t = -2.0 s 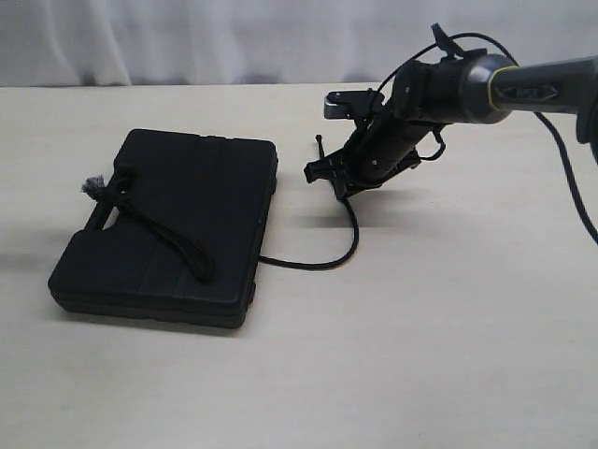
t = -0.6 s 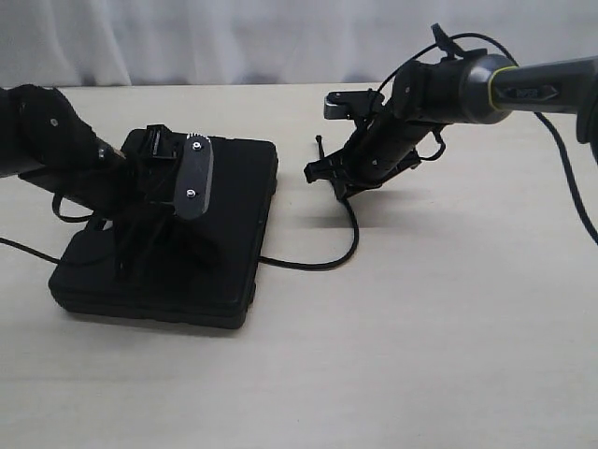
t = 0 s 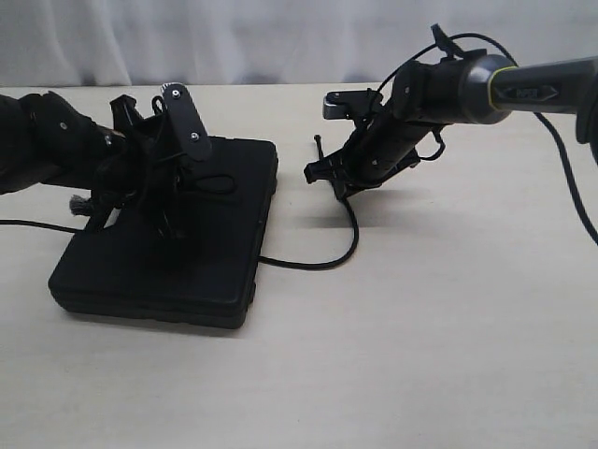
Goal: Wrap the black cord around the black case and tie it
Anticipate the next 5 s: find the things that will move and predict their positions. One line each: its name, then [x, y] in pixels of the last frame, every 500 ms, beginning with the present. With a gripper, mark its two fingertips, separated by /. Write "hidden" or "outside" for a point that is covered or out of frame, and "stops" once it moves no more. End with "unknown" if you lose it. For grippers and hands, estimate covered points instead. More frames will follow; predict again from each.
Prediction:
black cord: [239, 211] [239, 212] [239, 211] [239, 209] [239, 208] [238, 206] [236, 198] [234, 190] [224, 190] stops
robot's left gripper: [189, 174]/[192, 183] [186, 148]/[196, 171] [188, 172]/[195, 192] [188, 151]/[196, 171] [173, 161]/[180, 181] [168, 177]/[169, 178] [169, 162]/[169, 163] [175, 144]/[176, 145] [168, 146]/[169, 147] [163, 146]/[164, 147] [170, 131]/[171, 131]
robot's right gripper: [338, 197]/[341, 196] [338, 196]/[341, 196] [338, 197]/[341, 197] [338, 197]/[341, 196] [338, 197]/[341, 196] [338, 196]/[341, 196] [334, 181]/[337, 181] [309, 164]/[312, 163] [269, 180]/[272, 178] [261, 190]/[264, 188] [258, 192]/[260, 190]

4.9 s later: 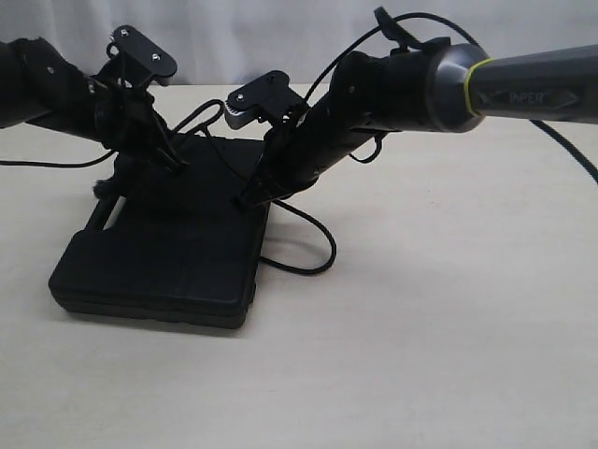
robot's left gripper: [169, 136]/[170, 137] [176, 148]/[177, 149] [143, 132]/[144, 133] [147, 140]/[148, 141] [154, 132]/[155, 133] [167, 137]/[168, 138] [176, 148]/[177, 149] [175, 139]/[175, 140] [187, 139]/[188, 140] [195, 142]/[195, 144] [177, 129]/[178, 131]
robot's right gripper: [258, 191]/[260, 189] [259, 201]/[262, 199] [255, 202]/[257, 201] [226, 170]/[229, 169] [250, 174]/[253, 173] [242, 172]/[245, 171] [241, 160]/[244, 159] [259, 172]/[262, 171] [257, 169]/[260, 168] [257, 171]/[260, 170] [264, 195]/[267, 194]

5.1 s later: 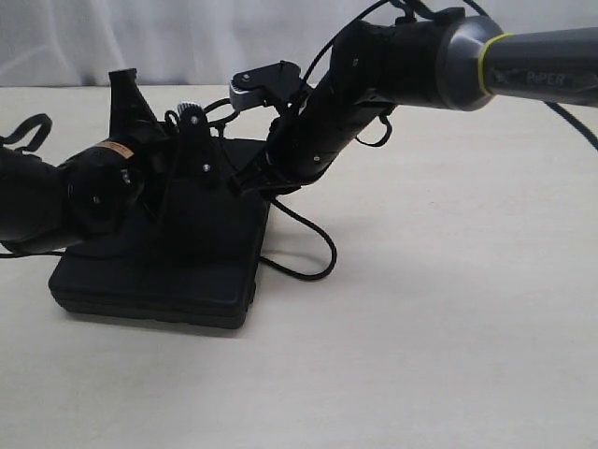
robot's left gripper: [179, 134]/[179, 135] [143, 110]/[143, 111] [169, 134]/[169, 135] [169, 137]/[169, 138] [179, 140]/[179, 141] [179, 140]/[180, 141] [184, 148]/[184, 149] [170, 137]/[170, 138] [169, 133]/[169, 134] [191, 135]/[191, 136] [208, 142]/[208, 143]
robot's right gripper: [263, 194]/[266, 193] [251, 200]/[253, 199] [250, 182]/[253, 181] [244, 192]/[268, 176] [270, 223]/[291, 194] [283, 216]/[296, 198] [285, 201]/[288, 198] [303, 213]/[305, 210] [296, 213]/[298, 211] [282, 200]/[285, 198] [269, 178]/[272, 176]

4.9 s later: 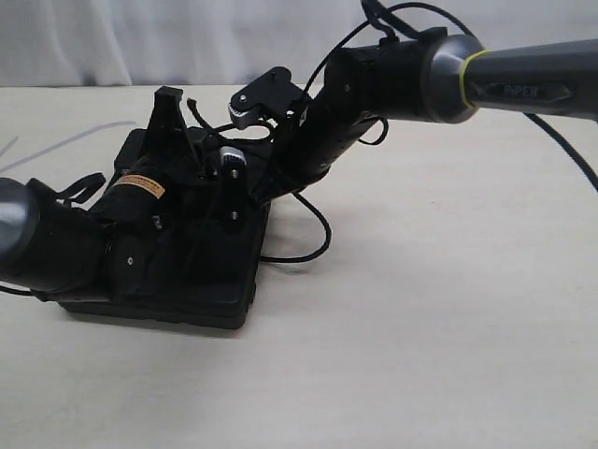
black cord: [223, 188] [219, 184] [218, 180] [217, 179] [215, 176] [217, 179] [216, 179] [212, 178] stops
robot's left gripper: [207, 138]/[207, 139] [210, 148]/[210, 149] [214, 158]/[214, 159] [209, 174]/[231, 195] [213, 143]/[233, 173] [139, 77]/[168, 104] [196, 94]/[199, 129] [188, 109]/[191, 141] [187, 85]/[205, 115] [129, 114]/[131, 115] [175, 128]/[175, 128]
robot's right gripper: [274, 186]/[277, 184] [259, 149]/[262, 147] [261, 144]/[264, 143] [261, 145]/[264, 143] [259, 141]/[262, 139] [261, 150]/[264, 149] [261, 150]/[264, 148] [243, 148]/[246, 146] stops

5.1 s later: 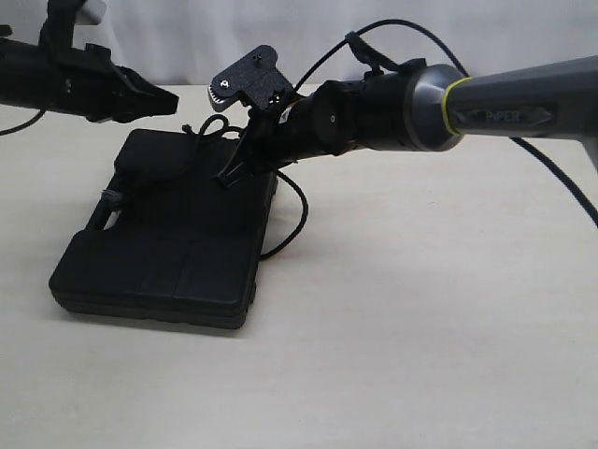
black cord: [211, 178] [212, 180] [212, 180] [213, 180] [213, 182] stops
robot's left gripper: [179, 107]/[179, 107] [197, 168]/[197, 168] [223, 179]/[223, 179] [188, 153]/[188, 153] [229, 196]/[229, 196] [183, 148]/[183, 148] [201, 181]/[201, 181] [231, 199]/[231, 199] [206, 182]/[219, 194] [180, 154]/[187, 187] [189, 142]/[197, 174]

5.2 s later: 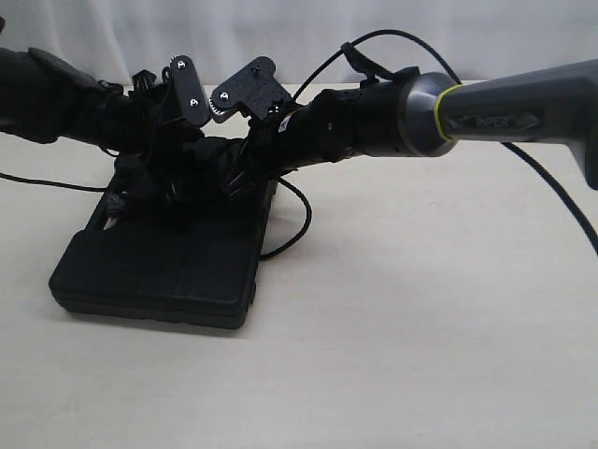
black cord: [213, 186] [209, 184] [197, 166] [188, 148] [191, 140] [196, 141] [198, 146] [197, 153] stops
black plastic case: [167, 227] [167, 227] [167, 227] [163, 223] [160, 220] stops
robot's left gripper: [201, 138]/[210, 169] [204, 157]/[205, 159] [171, 89]/[172, 91] [156, 12]/[158, 14] [177, 12]/[178, 14] [202, 43]/[202, 45] [205, 46]/[206, 48] [200, 39]/[201, 41] [183, 6]/[184, 9] outside/[175, 1] outside
robot's right gripper: [245, 157]/[247, 155] [245, 157]/[247, 155] [234, 175]/[258, 149] [234, 171]/[259, 143] [229, 140]/[258, 113] [219, 121]/[252, 98] [179, 105]/[221, 86] [198, 159]/[231, 135] [213, 179]/[228, 165] [209, 179]/[241, 148] [226, 150]/[238, 140]

